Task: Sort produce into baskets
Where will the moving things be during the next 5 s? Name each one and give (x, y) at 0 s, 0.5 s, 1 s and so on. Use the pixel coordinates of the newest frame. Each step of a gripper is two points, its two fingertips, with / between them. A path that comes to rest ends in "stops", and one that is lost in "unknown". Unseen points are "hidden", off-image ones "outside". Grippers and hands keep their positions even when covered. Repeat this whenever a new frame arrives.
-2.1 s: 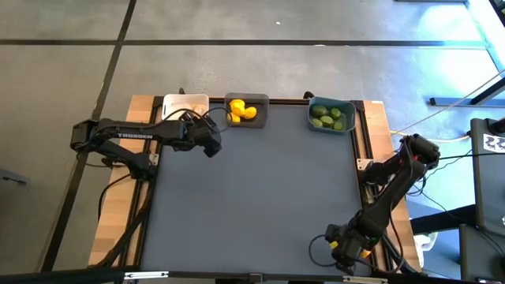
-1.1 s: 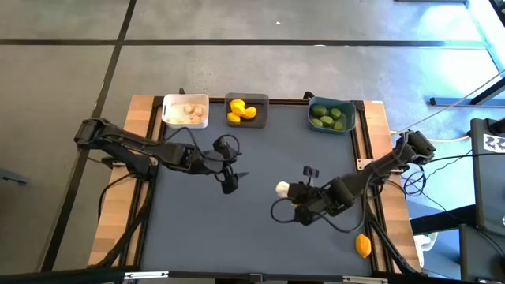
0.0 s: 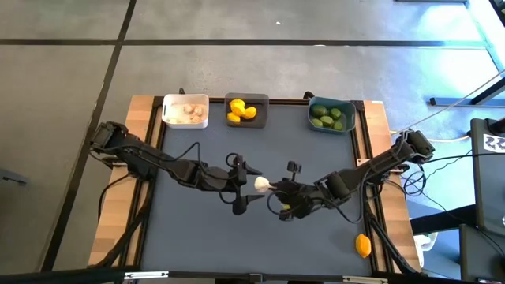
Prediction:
white garlic bulb: (262, 185) (260, 185) hidden hidden hidden hidden hidden hidden (177, 110) stops
robot's left gripper: (262, 174)/(264, 195) (263, 180)/(263, 192) (252, 171)/(254, 184) (218, 146)/(224, 156) (195, 120)/(204, 127) (180, 105)/(190, 111) (175, 107)/(184, 113) (173, 109)/(185, 117) (189, 116)/(200, 126) (196, 125)/(207, 136) (198, 127)/(208, 139)
robot's right gripper: (270, 187)/(270, 186) (267, 188)/(267, 187) (282, 212)/(283, 200) (306, 226)/(308, 214) (315, 222)/(319, 212) (312, 223)/(315, 213) (309, 222)/(313, 212) (307, 224)/(311, 214) (313, 229)/(317, 219) (345, 248)/(354, 233) (354, 249)/(365, 237)

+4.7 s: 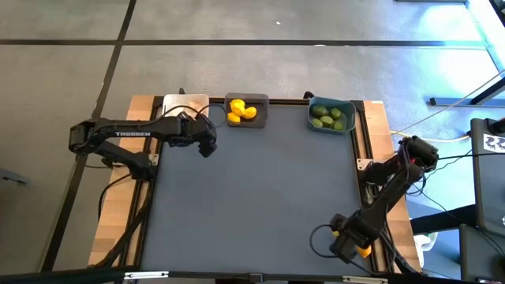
orange-yellow lemon: (363, 245) (363, 246) (364, 247) (364, 248) (364, 247) (365, 247) (356, 240) (332, 223) (308, 205) (293, 201) (278, 197)
robot's left gripper: (197, 126)/(207, 138) (198, 127)/(208, 139) (198, 127)/(208, 139) (198, 127)/(208, 139) (204, 131)/(214, 143) (204, 131)/(214, 143) (204, 131)/(214, 144) (215, 138)/(223, 152) (229, 152)/(234, 169) (246, 168)/(248, 186) (267, 188)/(265, 207)
robot's right gripper: (350, 251)/(360, 237) (357, 251)/(367, 238) (359, 251)/(367, 240) (356, 245)/(360, 237) (352, 244)/(357, 235) (357, 254)/(366, 240) (358, 251)/(362, 244) (331, 234)/(334, 226) (308, 212)/(311, 203) (286, 201)/(289, 191) (276, 202)/(279, 192)

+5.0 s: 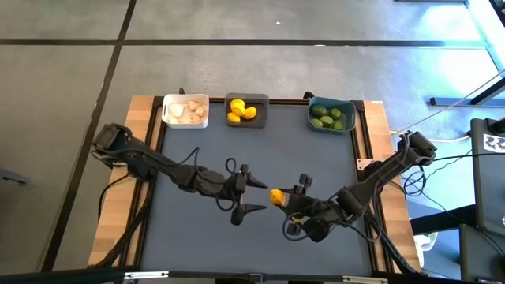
orange-yellow lemon: (278, 197) (275, 199) (271, 189) (265, 163) (258, 137) (254, 121) hidden hidden hidden (256, 121) (256, 121)
robot's left gripper: (267, 188)/(265, 207) (273, 189)/(272, 206) (273, 192)/(272, 201) (270, 182)/(271, 191) (262, 142)/(266, 149) (249, 109)/(254, 115) (247, 113)/(252, 118) (246, 114)/(252, 122) (243, 115)/(249, 125) (242, 143)/(242, 144) (238, 155)/(238, 155)
robot's right gripper: (276, 202)/(279, 192) (272, 205)/(275, 194) (270, 204)/(274, 192) (287, 212)/(292, 193) (299, 206)/(307, 192) (298, 206)/(306, 192) (298, 205)/(306, 191) (298, 205)/(305, 191) (297, 205)/(304, 191) (298, 201)/(301, 191) (306, 189)/(307, 187)

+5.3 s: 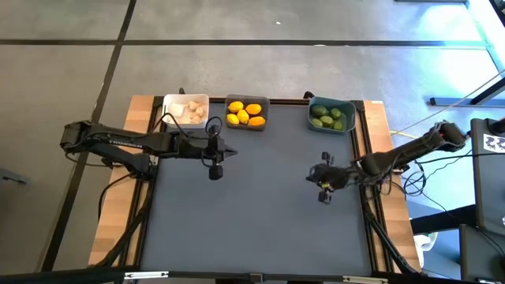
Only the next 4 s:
robot's left gripper: (237, 153)/(237, 154) (233, 155)/(233, 155) (220, 156)/(220, 156) (207, 158)/(207, 159) (201, 155)/(201, 156) stops
robot's right gripper: (307, 180)/(307, 180) (314, 170)/(314, 170) (320, 165)/(319, 165) (317, 161)/(317, 161) stops

